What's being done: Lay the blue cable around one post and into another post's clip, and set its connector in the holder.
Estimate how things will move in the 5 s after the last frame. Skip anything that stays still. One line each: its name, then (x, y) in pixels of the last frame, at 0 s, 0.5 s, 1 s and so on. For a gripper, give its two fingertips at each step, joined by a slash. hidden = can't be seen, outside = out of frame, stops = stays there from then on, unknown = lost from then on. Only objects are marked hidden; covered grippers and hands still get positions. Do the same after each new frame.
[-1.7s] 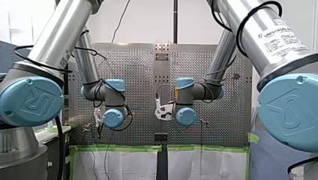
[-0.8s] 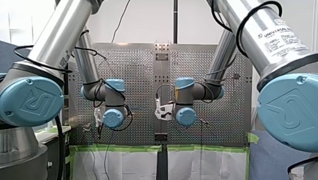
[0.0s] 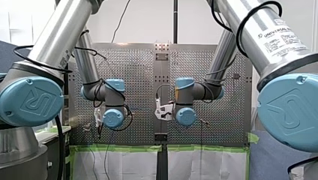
blue cable: (117, 124) (117, 124) (117, 124) (115, 126) (113, 126) (113, 124) (112, 117) (105, 110) (98, 103) (91, 94) (86, 84)
left gripper: (124, 109)/(124, 112) (124, 109)/(124, 112) (124, 109)/(124, 112) (123, 111)/(123, 114) (122, 112)/(122, 115) (123, 107)/(123, 110) (124, 96)/(124, 99) (120, 85)/(120, 88) (117, 74)/(117, 77) (112, 63)/(112, 66) (107, 49)/(107, 52)
right gripper: (180, 109)/(180, 111) (180, 109)/(180, 111) (180, 109)/(180, 111) (181, 113)/(181, 116) (182, 115)/(182, 118) (180, 108)/(180, 110) (178, 92)/(178, 95) (177, 79)/(177, 81) (176, 65)/(176, 68) (174, 55)/(174, 58) (171, 49)/(171, 51)

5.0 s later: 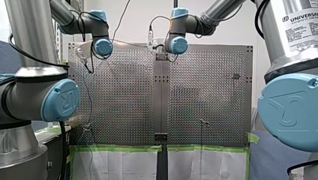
blue cable: (86, 84) (82, 77) (79, 73) (77, 71) (77, 70) (79, 71) (81, 71) (83, 71) (86, 68) (93, 64) (103, 61)
left gripper: (107, 49)/(107, 52) (102, 43)/(102, 46) (96, 43)/(96, 46) (91, 45)/(91, 48) (88, 48)/(88, 51) (89, 51)/(89, 54) (91, 56)/(91, 59) (93, 59)/(93, 62) (95, 59)/(95, 62) stops
right gripper: (171, 49)/(171, 51) (168, 44)/(168, 46) (164, 43)/(164, 45) (162, 45)/(162, 48) (162, 48)/(162, 51) (165, 50)/(165, 52) (168, 57)/(168, 59) (173, 65)/(173, 68) (177, 73)/(177, 75) (186, 81)/(186, 83) (198, 95)/(198, 97)

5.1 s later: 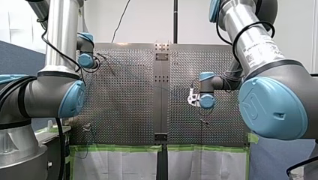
blue cable: (105, 61) (113, 72) (119, 80) (122, 84) (124, 86) (124, 87) (123, 89) (122, 90) stops
left gripper: (96, 60)/(96, 63) (96, 60)/(96, 63) (96, 60)/(96, 63) (96, 60)/(96, 63) (97, 60)/(97, 63) (97, 61)/(97, 64) (96, 62)/(96, 65) (96, 63)/(96, 66) (96, 65)/(96, 68) (93, 66)/(93, 70) (90, 62)/(90, 66)
right gripper: (200, 98)/(200, 100) (214, 116)/(214, 119) (224, 130)/(224, 133) (229, 138)/(229, 140) (234, 139)/(234, 142) (233, 137)/(233, 140) (227, 134)/(227, 136) (221, 130)/(221, 132) stops

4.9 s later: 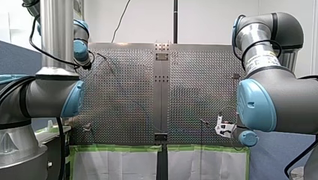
left gripper: (89, 67)/(89, 70) (92, 50)/(91, 53) (94, 37)/(94, 40) (99, 33)/(99, 36) (99, 40)/(98, 43) (97, 45)/(96, 48) (95, 46)/(94, 49) (93, 47)/(92, 50) (92, 46)/(92, 49) (96, 48)/(96, 51) (108, 63)/(107, 66)

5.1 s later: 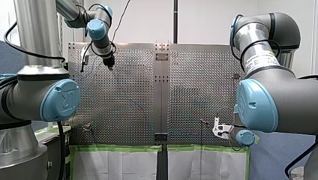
left gripper: (111, 68)/(111, 71) (118, 83)/(118, 86) (135, 88)/(134, 91) (149, 92)/(148, 95) (157, 100)/(157, 104) (164, 110)/(164, 114) (165, 112)/(165, 116) (166, 117)/(165, 120) (164, 127)/(164, 131) (163, 138)/(162, 141) (160, 146)/(160, 150)

